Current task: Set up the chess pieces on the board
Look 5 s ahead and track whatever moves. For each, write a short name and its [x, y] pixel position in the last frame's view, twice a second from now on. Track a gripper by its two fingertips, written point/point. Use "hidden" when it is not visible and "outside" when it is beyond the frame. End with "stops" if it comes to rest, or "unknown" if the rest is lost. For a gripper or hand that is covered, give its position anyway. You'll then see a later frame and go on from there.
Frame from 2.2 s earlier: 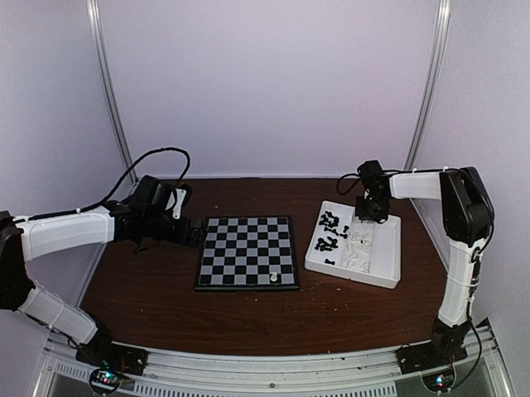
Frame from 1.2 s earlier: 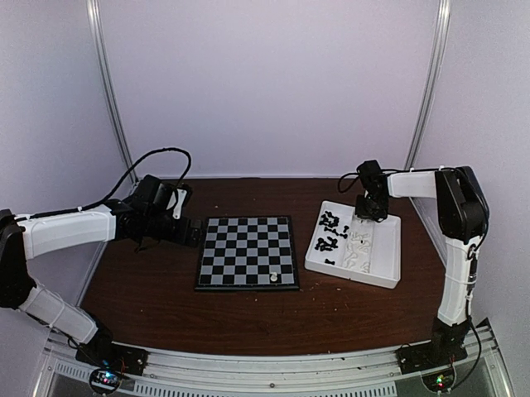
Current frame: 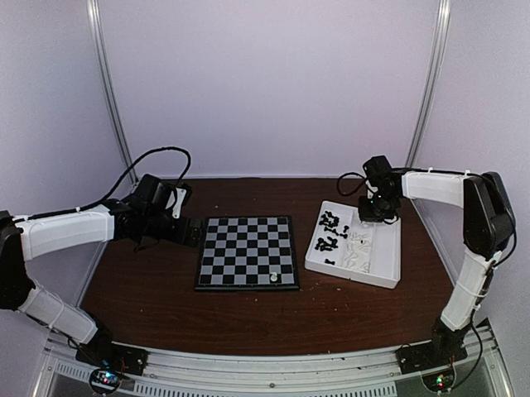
white chess rook: [364, 223] [347, 235] [318, 247] [296, 268] [286, 278] stops
robot's right gripper: [366, 218]/[368, 218] [349, 230]/[351, 229] [307, 244]/[308, 243] [289, 269]/[291, 267] [285, 271]/[287, 269] [283, 274]/[287, 269] [287, 258]/[295, 250] [359, 212]/[367, 210] [362, 231]/[367, 230] [351, 229]/[356, 228] [351, 229]/[356, 229]

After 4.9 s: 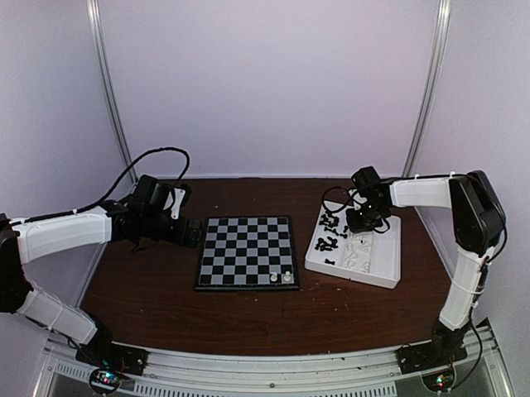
white chess pawn: [354, 236] [354, 236] [354, 236] [354, 231] [354, 229] [324, 239] [294, 252] [287, 262] [287, 267] stops
robot's right gripper: [351, 229]/[356, 229] [351, 232]/[356, 231] [351, 234]/[354, 233] [352, 230]/[354, 230] [354, 224]/[356, 223] [322, 233]/[323, 233] [293, 251]/[294, 250] [288, 260]/[289, 260] [286, 265]/[287, 264] stops

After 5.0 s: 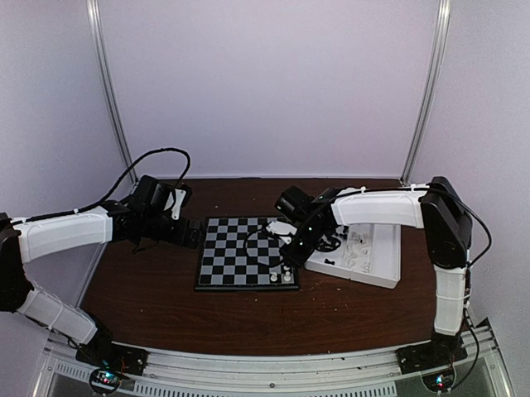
robot's right gripper: [286, 266]/[289, 263] [286, 264]/[289, 260] [286, 265]/[289, 261] [287, 268]/[290, 264] [285, 264]/[289, 259] [292, 235]/[299, 230] [339, 224]/[347, 224] [356, 231]/[361, 230] [356, 240]/[363, 242] [356, 233]/[363, 237] [352, 236]/[358, 240]

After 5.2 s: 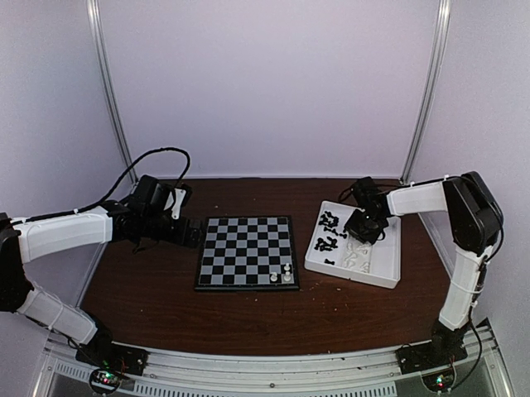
white chess piece: [351, 246] [351, 246] [347, 249] [339, 244] [325, 241] [308, 241] [314, 240] [347, 245] [349, 241] [351, 237] [352, 236]
robot's left gripper: [178, 227]/[205, 234] [178, 227]/[205, 234] [180, 227]/[207, 233] [179, 226]/[206, 232] [194, 227]/[218, 234] [233, 233]/[249, 244] [257, 228]/[269, 242] [257, 228]/[270, 243] [251, 228]/[267, 244] [248, 225]/[264, 241] [246, 221]/[262, 238]
robot's right gripper: [355, 235]/[358, 237] [363, 233]/[364, 234] [347, 247]/[349, 247] [341, 246]/[343, 247] [326, 243]/[327, 243] [306, 245]/[307, 245] [304, 246]/[305, 245] [349, 251]/[351, 251] [353, 248]/[362, 248] [350, 234]/[357, 235] [353, 226]/[359, 226]

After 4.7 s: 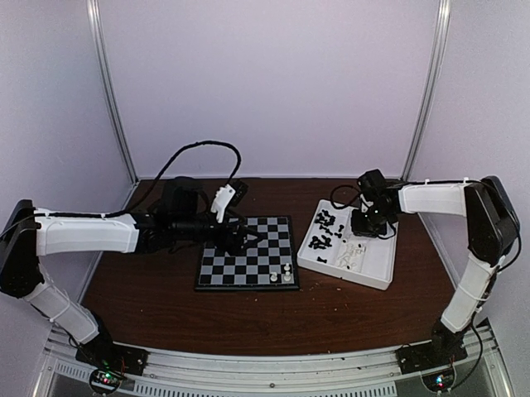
robot's right gripper: [355, 232]/[361, 233] [352, 224]/[359, 224] [353, 229]/[359, 229] [352, 229]/[357, 228] [352, 229]/[357, 229] [354, 224]/[358, 224] [355, 217]/[359, 217] [353, 228]/[359, 228] [350, 231]/[357, 230] stops

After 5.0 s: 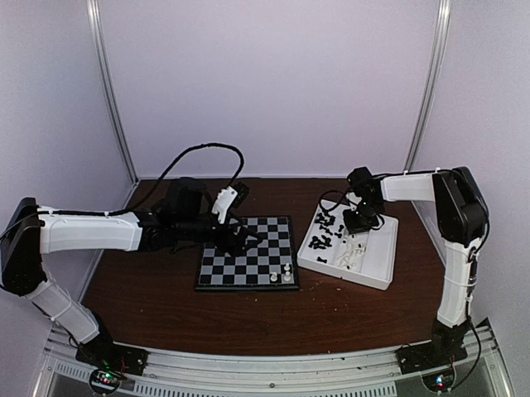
white chess piece: [349, 236] [350, 232] [339, 226] [328, 222] [325, 216] [328, 219] [349, 233] [361, 243] stops
robot's left gripper: [244, 224]/[262, 240] [244, 224]/[262, 240] [244, 224]/[262, 240] [245, 223]/[263, 239] [245, 222]/[263, 239] [245, 222]/[263, 239] [242, 222]/[260, 239] [230, 219]/[250, 237] [228, 220]/[248, 240] [227, 222]/[248, 242] [230, 226]/[250, 246]
robot's right gripper: [351, 232]/[355, 231] [351, 229]/[355, 229] [337, 219]/[342, 223] [329, 219]/[332, 225] [329, 212]/[330, 218] [330, 216]/[330, 216] [351, 227]/[355, 229] [361, 231]/[366, 231] [354, 218]/[364, 217] [352, 219]/[360, 216] [352, 220]/[359, 217]

